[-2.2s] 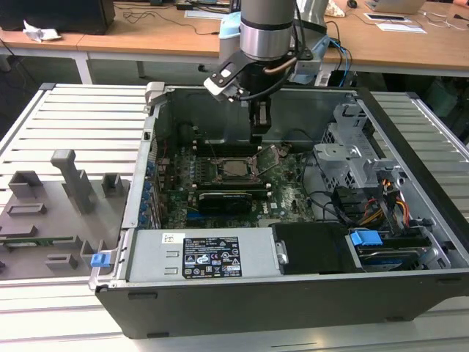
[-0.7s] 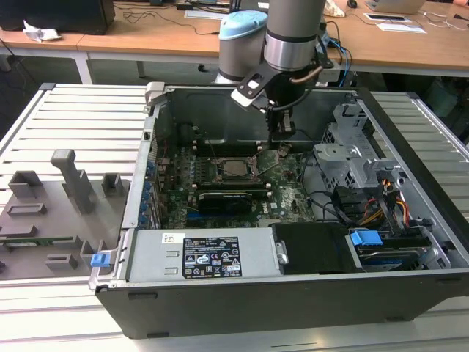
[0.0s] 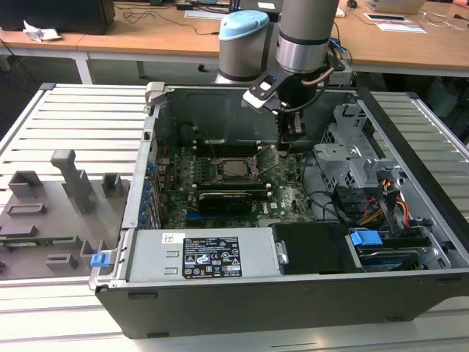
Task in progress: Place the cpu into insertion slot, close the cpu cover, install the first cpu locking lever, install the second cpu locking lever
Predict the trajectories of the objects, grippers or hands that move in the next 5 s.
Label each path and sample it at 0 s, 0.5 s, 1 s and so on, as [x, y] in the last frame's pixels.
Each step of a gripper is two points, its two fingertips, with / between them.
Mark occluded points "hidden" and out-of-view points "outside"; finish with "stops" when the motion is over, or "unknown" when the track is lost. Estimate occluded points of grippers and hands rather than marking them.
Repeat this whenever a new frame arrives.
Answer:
metal CPU socket cover: [266, 160] [266, 160] [266, 160] [265, 159] [261, 158] [256, 157] [252, 157] [248, 159] [244, 161] [240, 164] [238, 166]
gripper: [283, 150]/[283, 150] [286, 151]/[286, 151] [285, 155]/[285, 154] [280, 155]/[280, 154] [274, 155]/[274, 154] [268, 155]/[268, 155] [262, 155]/[262, 155] [258, 156]/[258, 156] [252, 158]/[252, 158] [246, 160]/[246, 160] [243, 163]/[243, 163]

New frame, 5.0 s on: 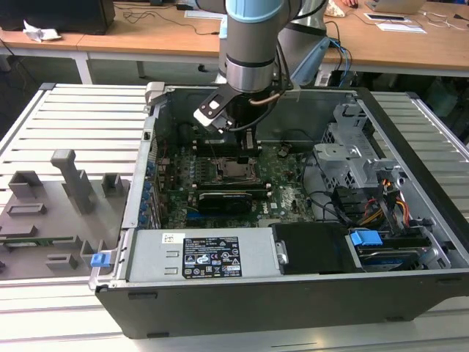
gripper: [243, 163]/[243, 163] [238, 163]/[238, 163] [236, 164]/[236, 164] [235, 164]/[235, 164] [229, 166]/[229, 166] [228, 168]/[228, 168] [228, 170]/[228, 170] [229, 170]/[229, 169] [230, 166]/[230, 166] [235, 166]/[235, 166] [236, 166]/[236, 166]

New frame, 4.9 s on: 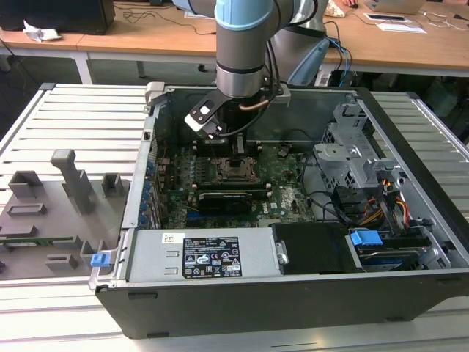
gripper: [236, 166]/[236, 166] [237, 166]/[237, 166] [237, 165]/[237, 165] [237, 163]/[237, 163] [237, 162]/[237, 162] [237, 160]/[237, 159] [238, 156]/[238, 156] [238, 150]/[238, 150] [239, 144]/[239, 144] stops

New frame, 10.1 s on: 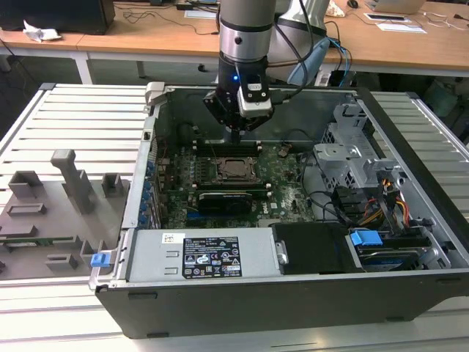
gripper: [236, 143]/[236, 143] [236, 143]/[236, 143] [236, 143]/[235, 143] [235, 143]/[235, 143] [227, 142]/[227, 142] [218, 142]/[218, 142] [213, 144]/[212, 144] [210, 145]/[209, 145] [205, 146]/[204, 146] stops

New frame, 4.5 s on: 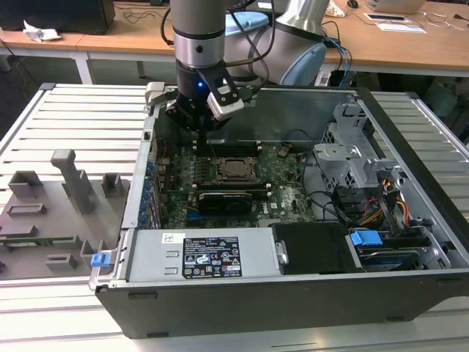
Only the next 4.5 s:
metal CPU locking lever: [213, 150] [213, 150] [215, 150] [221, 150] [227, 151] [231, 151] stops
gripper: [204, 145]/[204, 145] [203, 144]/[203, 144] [203, 142]/[203, 142] [205, 142]/[205, 142] [214, 141]/[214, 141] [228, 143]/[227, 143] [229, 142]/[228, 142] [229, 143]/[229, 143] stops

